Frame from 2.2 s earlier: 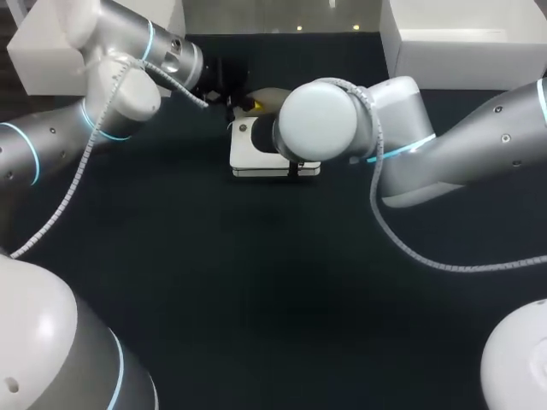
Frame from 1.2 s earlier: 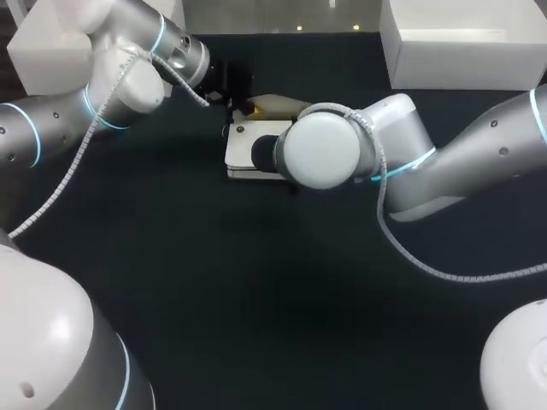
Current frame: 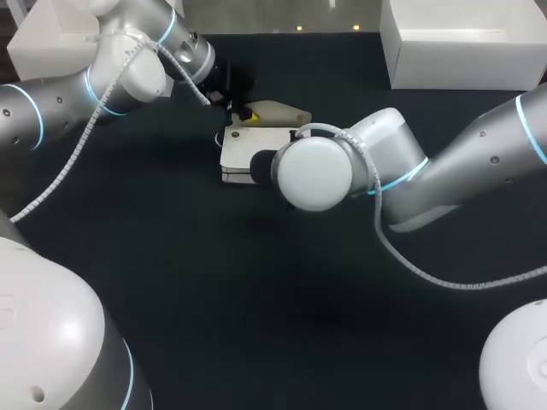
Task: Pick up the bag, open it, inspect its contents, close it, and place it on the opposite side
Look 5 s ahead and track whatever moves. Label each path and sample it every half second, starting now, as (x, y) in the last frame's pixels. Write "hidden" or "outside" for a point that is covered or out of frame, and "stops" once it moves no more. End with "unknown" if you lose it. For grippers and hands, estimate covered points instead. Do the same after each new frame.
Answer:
white handbag: (266, 145) (266, 145) (266, 145) (266, 146) (267, 152) (266, 150) (266, 151) (266, 156) stops
robot's left gripper: (254, 114) (254, 114) (255, 114) (254, 116) (252, 129) (250, 120) (251, 119) (248, 136) (248, 135) (249, 129) (248, 135)

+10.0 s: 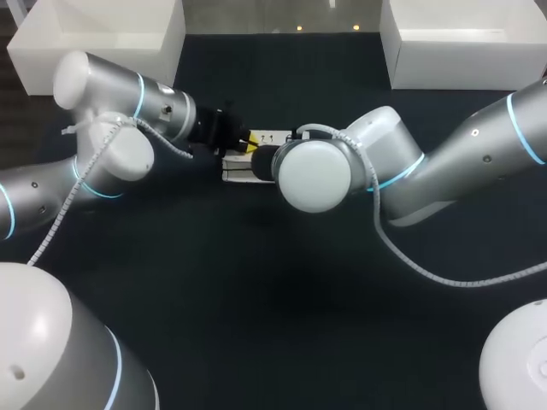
robot's left gripper: (253, 143) (255, 140) (254, 138) (246, 131) (237, 129) (219, 129) (218, 125) (223, 114) (216, 114) (207, 116) (208, 121)
robot's right gripper: (290, 159) (290, 159) (289, 159) (289, 158) (290, 148) (301, 131) (300, 126) (308, 110) (318, 105) (324, 110) (322, 115)

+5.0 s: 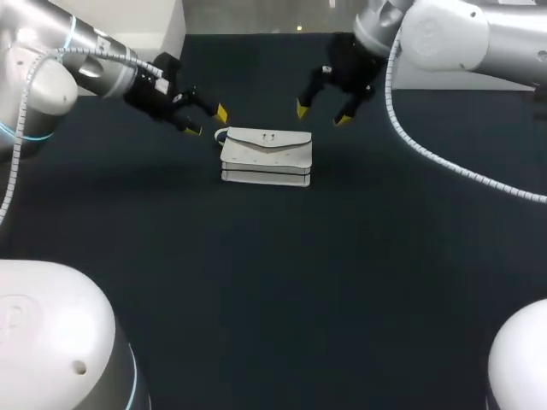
robot's left gripper: (208, 121) (208, 125) (212, 135) (220, 141) (226, 143) (229, 140) (228, 141) (227, 141) (226, 143) (223, 138) (206, 136)
robot's right gripper: (322, 115) (318, 123) (316, 139) (313, 145) (305, 140) (304, 141) (304, 141) (306, 140) (305, 141) (306, 140) (312, 143)

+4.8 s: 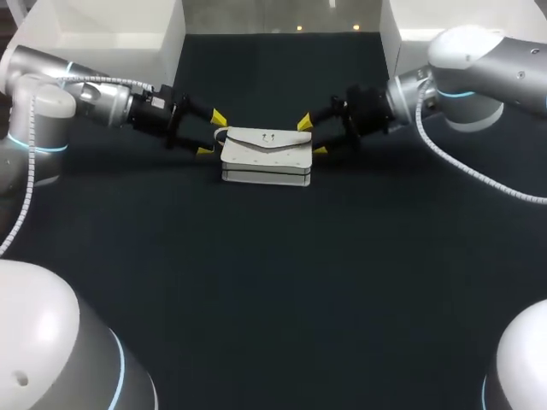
white handbag: (266, 156) (266, 156) (266, 156) (283, 156) (300, 155) (317, 154) (336, 150) (355, 147) (403, 133) (436, 123) (448, 120)
robot's left gripper: (214, 134) (194, 138) (175, 138) (169, 140) (147, 135) (139, 127) (135, 129) (109, 122) (100, 127) (101, 126) (106, 124)
robot's right gripper: (310, 139) (312, 150) (307, 156) (311, 158) (344, 151) (359, 149) (359, 149) (401, 141) (450, 129) (485, 117) (494, 117)

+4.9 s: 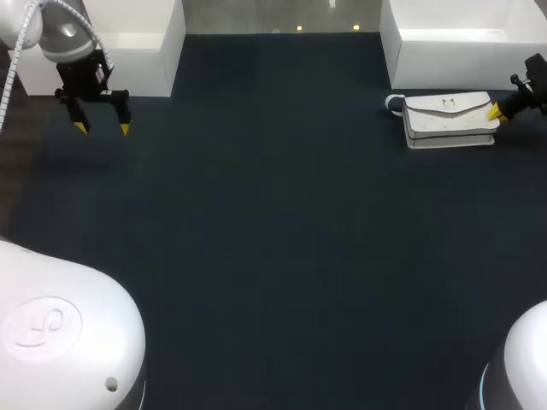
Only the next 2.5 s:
white handbag: (448, 120) (451, 118) (460, 112) (469, 108) (471, 106) (473, 105)
robot's right gripper: (494, 117) (494, 117) (506, 110) (518, 105) (519, 101) (520, 98)

